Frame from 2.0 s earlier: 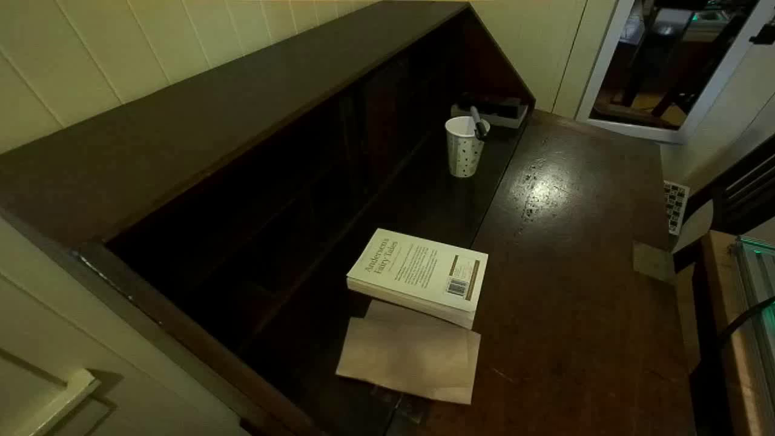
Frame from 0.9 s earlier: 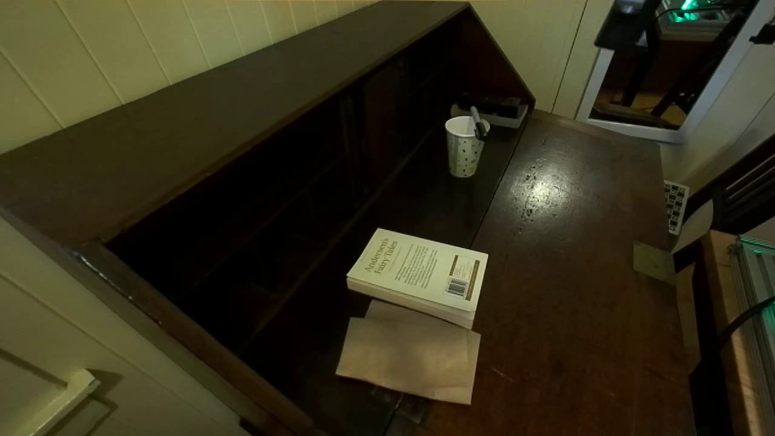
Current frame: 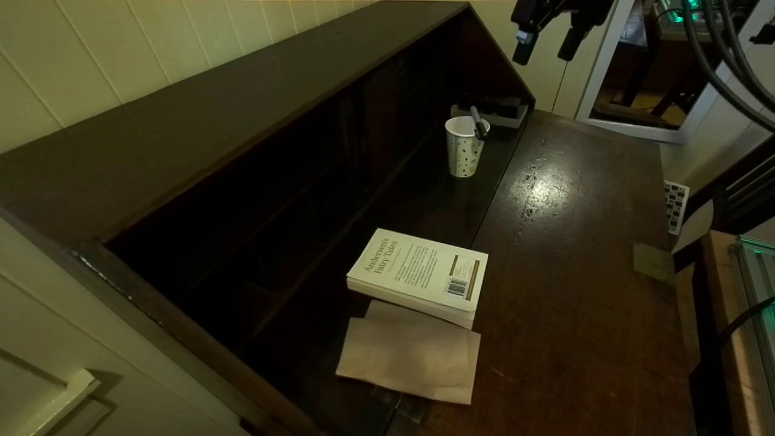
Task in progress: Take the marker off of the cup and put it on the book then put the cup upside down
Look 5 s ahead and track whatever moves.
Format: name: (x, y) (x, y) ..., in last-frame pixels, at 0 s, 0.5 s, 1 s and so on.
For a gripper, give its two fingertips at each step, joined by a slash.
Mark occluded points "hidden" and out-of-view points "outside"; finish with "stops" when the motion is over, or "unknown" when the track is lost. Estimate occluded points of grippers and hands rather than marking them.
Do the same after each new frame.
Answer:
grey marker with black cap: (478, 124) (478, 124) (478, 124) (478, 124) (478, 124) (478, 124) (478, 124) (479, 123) (478, 117) (475, 109) (473, 108)
gripper: (564, 59)/(522, 63) (535, 80)/(494, 84) (524, 85)/(483, 89) (525, 89)/(484, 94) (521, 99)/(484, 106) (510, 107)/(474, 114) (499, 115)/(468, 122) (486, 122)/(473, 125) (482, 121)/(474, 123) (478, 100)/(471, 102) (474, 107)/(467, 110)

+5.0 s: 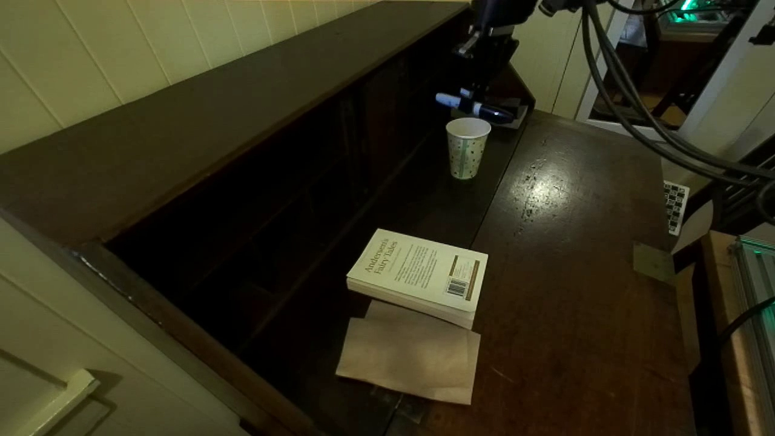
grey marker with black cap: (473, 108) (463, 164) (451, 206) (441, 237) (430, 276) stops
gripper: (474, 107)/(467, 110) (463, 166)/(458, 171) (445, 208)/(440, 214) (440, 230)/(433, 240) (444, 220)/(425, 246) (447, 205)/(421, 234) (480, 142)/(448, 159) (520, 89)/(493, 102) (516, 87)/(503, 102) (506, 98)/(495, 114) (504, 97)/(492, 113)

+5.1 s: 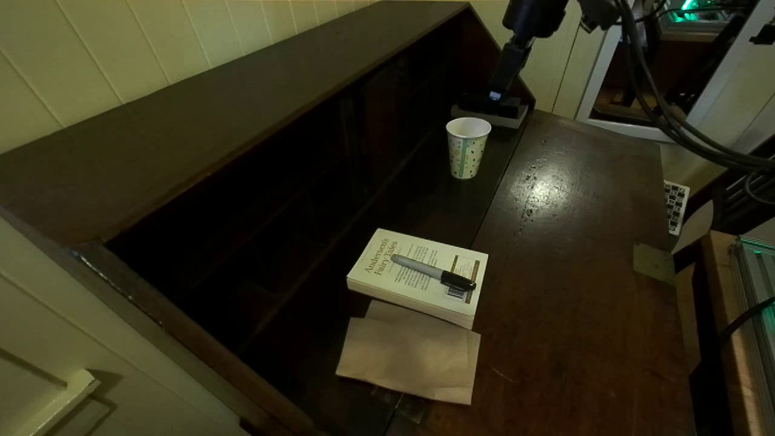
white speckled paper cup: (466, 148) (466, 148) (469, 148) (462, 160) (451, 171) (446, 176) (453, 177) stops
gripper: (503, 98)/(491, 113) (490, 115)/(481, 133) (473, 137)/(467, 157) (463, 158)/(455, 173) (454, 162)/(445, 175) (458, 135)/(441, 143) (477, 111)/(452, 119) (478, 112)/(449, 121) (477, 127)/(442, 133) (478, 126)/(442, 133) (497, 136)/(455, 137)

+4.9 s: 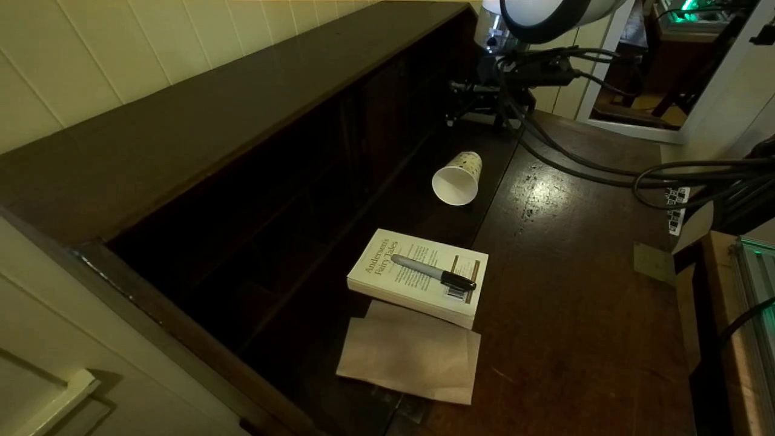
white speckled paper cup: (458, 179) (460, 179) (459, 179) (459, 179) (459, 179) (459, 179) (461, 175) (463, 167) (463, 158) (465, 151) (466, 147)
gripper: (494, 134)/(453, 136) (508, 141)/(464, 138) (502, 152)/(459, 148) (495, 158)/(454, 155) (490, 166)/(450, 163) (483, 171)/(449, 169) (479, 164)/(451, 166) (475, 148)/(446, 156) (471, 133)/(445, 144) (469, 122)/(443, 136) (469, 115)/(442, 128)

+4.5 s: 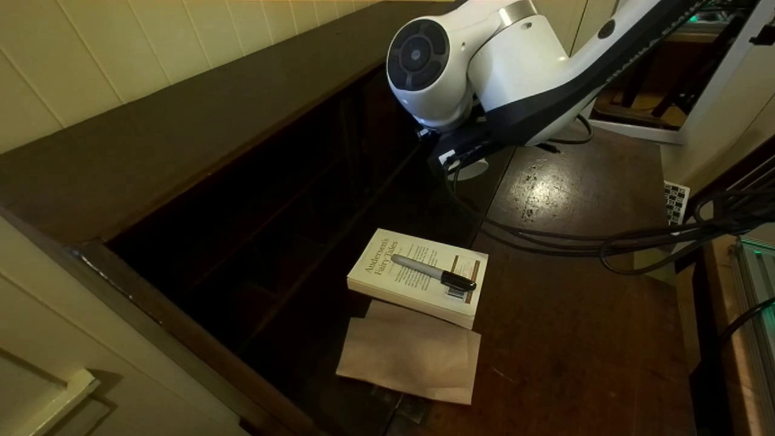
gripper: (469, 123)/(443, 137) (469, 115)/(442, 128) (470, 120)/(443, 130) (473, 121)/(445, 131) (476, 120)/(448, 130) (480, 124)/(452, 133) (481, 128)/(454, 137) (484, 127)/(454, 137) (483, 123)/(451, 133) (480, 122)/(445, 131) (478, 108)/(433, 116)

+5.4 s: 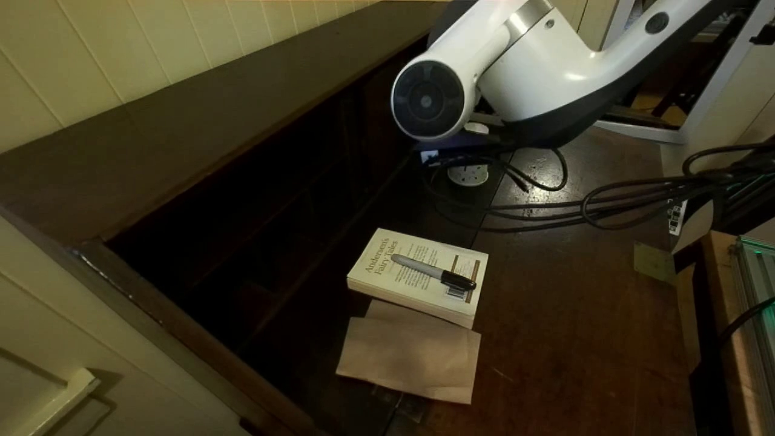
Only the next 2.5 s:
gripper: (475, 94)/(429, 100) (478, 86)/(432, 90) (494, 84)/(449, 92) (508, 106)/(467, 118) (525, 76)/(488, 90) (538, 51)/(502, 66)

